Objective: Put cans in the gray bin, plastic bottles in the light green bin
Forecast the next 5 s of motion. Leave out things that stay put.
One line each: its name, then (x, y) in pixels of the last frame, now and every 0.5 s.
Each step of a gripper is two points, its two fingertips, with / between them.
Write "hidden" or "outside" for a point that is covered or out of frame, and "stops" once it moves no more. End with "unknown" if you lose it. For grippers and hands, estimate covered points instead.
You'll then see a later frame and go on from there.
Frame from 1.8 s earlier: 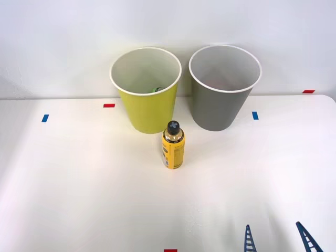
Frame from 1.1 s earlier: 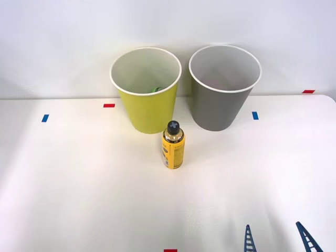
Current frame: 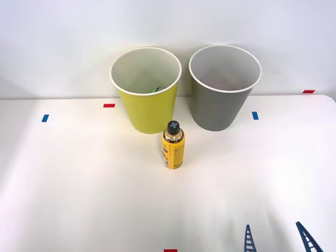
robot's right gripper: (250, 228)/(297, 225) (250, 228)/(297, 225) (247, 230)/(292, 223) (224, 224)/(263, 206) (199, 194)/(232, 174) (185, 176)/(216, 156) (169, 158)/(200, 141) (159, 148)/(190, 132) (158, 142)/(188, 127) (161, 138)/(183, 128) (173, 136)/(178, 133)

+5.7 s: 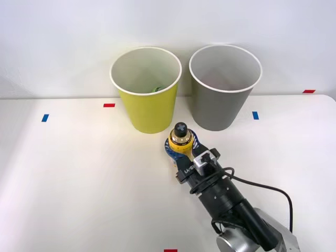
yellow-labeled plastic bottle with black cap: (181, 148) (180, 127) (186, 101) (178, 57) (155, 34) (137, 28) (137, 32) (138, 61) (138, 81) (139, 84) (140, 83)
robot's right gripper: (172, 135)/(177, 131) (168, 112)/(174, 108) (177, 84)/(184, 81) (168, 35)/(175, 32) (143, 7)/(151, 6) (126, 2)/(133, 1) (128, 17)/(134, 15) (121, 16)/(140, 11) (108, 12)/(147, 2) (116, 9)/outside (153, 37)/(197, 25)

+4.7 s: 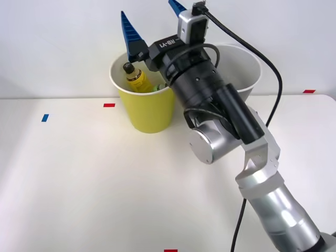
robot's right gripper: (124, 13)/(168, 0) (169, 57)/(212, 45) (211, 97)/(255, 88) (238, 138)/(281, 131) (243, 165)/(285, 160) (248, 180)/(288, 176) (241, 185)/(278, 181) (243, 201)/(282, 195) (248, 211)/(290, 209) (250, 222)/(295, 221) (248, 224)/(293, 223)

